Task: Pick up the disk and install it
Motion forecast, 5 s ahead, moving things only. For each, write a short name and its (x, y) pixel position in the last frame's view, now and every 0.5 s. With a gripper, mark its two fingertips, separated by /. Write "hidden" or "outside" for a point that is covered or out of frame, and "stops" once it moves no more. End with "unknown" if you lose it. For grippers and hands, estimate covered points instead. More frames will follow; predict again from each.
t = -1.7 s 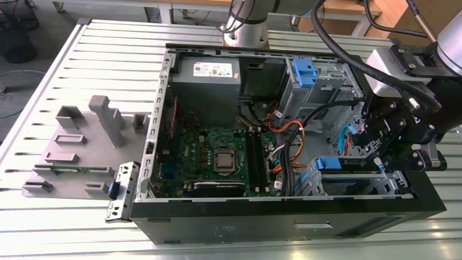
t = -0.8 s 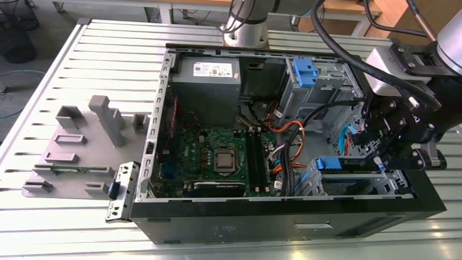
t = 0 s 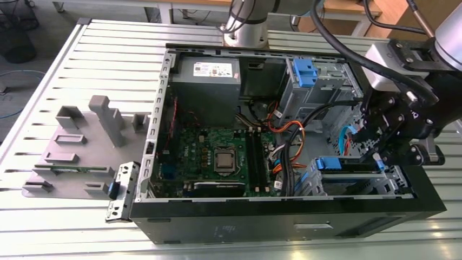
gripper: (362, 139)/(370, 158) (364, 137)/(372, 156) (366, 134)/(374, 153) (366, 132)/(374, 151) (364, 131)/(372, 150) (363, 131)/(371, 149) (362, 130)/(369, 148) (361, 129)/(369, 147) (362, 128)/(370, 146) (363, 126)/(371, 144) (362, 124)/(370, 142)

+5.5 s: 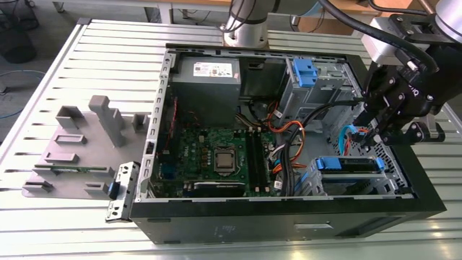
gripper: (362, 124)/(370, 141) (361, 125)/(369, 142) (360, 126)/(367, 144) (359, 128)/(366, 145) (358, 128)/(366, 146) (360, 128)/(367, 146) (359, 130)/(366, 147) (359, 130)/(366, 147) (359, 131)/(366, 146) (361, 137)/(363, 141) (361, 137)/(363, 140)

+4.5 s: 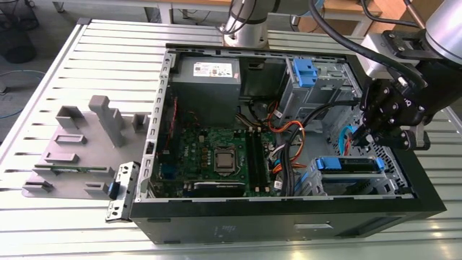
gripper: (361, 137)/(363, 141) (361, 137)/(363, 140) (361, 137)/(363, 141) (362, 139)/(364, 143) (363, 141)/(364, 145) (363, 142)/(364, 146) (362, 144)/(364, 148) (362, 145)/(363, 149) (361, 147)/(362, 150) (360, 149)/(362, 152) (360, 150)/(361, 154)

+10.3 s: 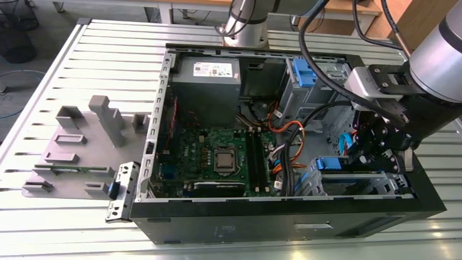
gripper: (356, 154)/(358, 159) (356, 153)/(359, 160) (360, 149)/(363, 156) (362, 147)/(365, 154) (364, 147)/(367, 154) (370, 147)/(373, 154) stops

